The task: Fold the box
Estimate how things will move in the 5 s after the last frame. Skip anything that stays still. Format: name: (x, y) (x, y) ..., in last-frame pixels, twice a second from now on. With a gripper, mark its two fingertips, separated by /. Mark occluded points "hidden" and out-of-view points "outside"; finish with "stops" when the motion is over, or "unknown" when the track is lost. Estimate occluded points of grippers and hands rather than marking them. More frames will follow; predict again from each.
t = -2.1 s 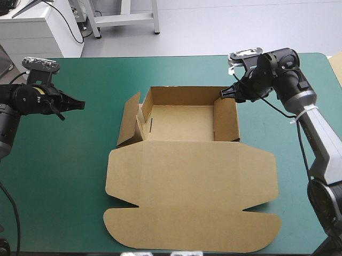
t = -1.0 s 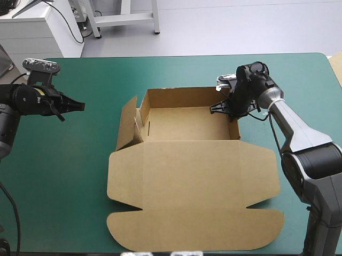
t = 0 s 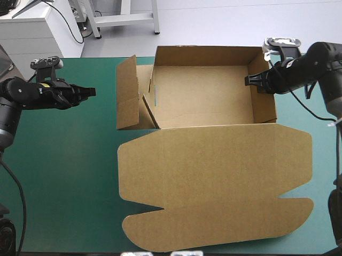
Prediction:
brown cardboard box: (211, 149) (211, 143) (205, 136) (200, 134) (195, 136) (191, 137) (198, 132) (185, 132) (185, 126) (187, 129) (186, 132)
left gripper: (87, 98)/(85, 97) (125, 87)/(124, 85) (133, 89)/(132, 86) (133, 85)/(132, 83) (123, 76)/(122, 73) (113, 68)/(112, 63) (82, 57)/(80, 52) (103, 71)/(102, 68) (109, 66)/(108, 62) (122, 76)/(120, 72) (127, 83)/(126, 79)
right gripper: (259, 91)/(262, 91) (265, 84)/(268, 84) (262, 79)/(265, 79) (255, 77)/(258, 77) (248, 79)/(251, 79) (241, 81)/(244, 81) (250, 82)/(253, 82) (243, 78)/(246, 79) (244, 74)/(247, 75) (239, 73)/(242, 74) (235, 74)/(238, 74)

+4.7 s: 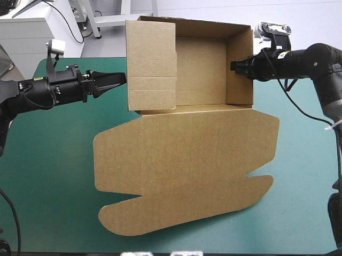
brown cardboard box: (188, 130) (185, 133) (184, 135) (183, 140) (180, 148) (175, 152) (175, 156) (176, 169) (176, 176) (175, 179) (174, 181)
left gripper: (127, 80)/(126, 76) (127, 85)/(126, 81) (129, 91)/(128, 86) (133, 98)/(133, 93) (134, 104)/(133, 99) (131, 105)/(129, 101) (124, 107)/(122, 106) (128, 120)/(125, 119) (132, 130)/(129, 130) (134, 132)/(127, 131) (136, 127)/(121, 126)
right gripper: (237, 73)/(240, 73) (233, 74)/(236, 74) (231, 75)/(234, 75) (227, 80)/(230, 80) (221, 87)/(224, 87) (217, 92)/(220, 91) (219, 99)/(222, 99) (217, 113)/(221, 113) (215, 123)/(218, 122) (213, 127)/(221, 126) (211, 122)/(224, 121)

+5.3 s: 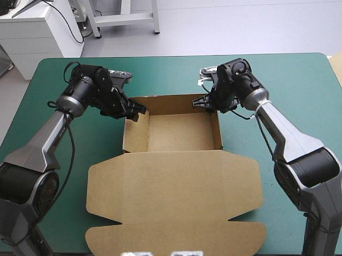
brown cardboard box: (174, 181) (174, 181) (174, 181) (177, 181) (184, 181) (211, 175) (264, 164) (307, 155) (312, 156) stops
left gripper: (136, 121)/(118, 118) (106, 110)/(86, 107) (85, 132)/(69, 122) (78, 186)/(73, 167) (77, 214)/(75, 194) (77, 230)/(77, 210) stops
right gripper: (211, 113)/(223, 112) (213, 113)/(226, 112) (213, 117)/(227, 116) (214, 124)/(226, 122) (218, 125)/(224, 123) (220, 125)/(223, 124) outside outside outside (336, 134)/(339, 138) (315, 166)/(329, 167)

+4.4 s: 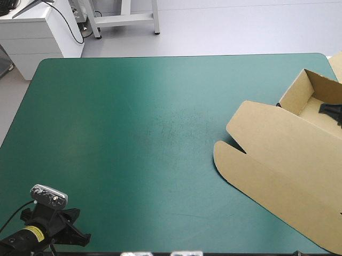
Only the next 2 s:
right gripper: (341, 126)/(341, 131) (320, 158)/(331, 159) (300, 190)/(321, 188) (289, 203)/(314, 200) (288, 203)/(313, 200)

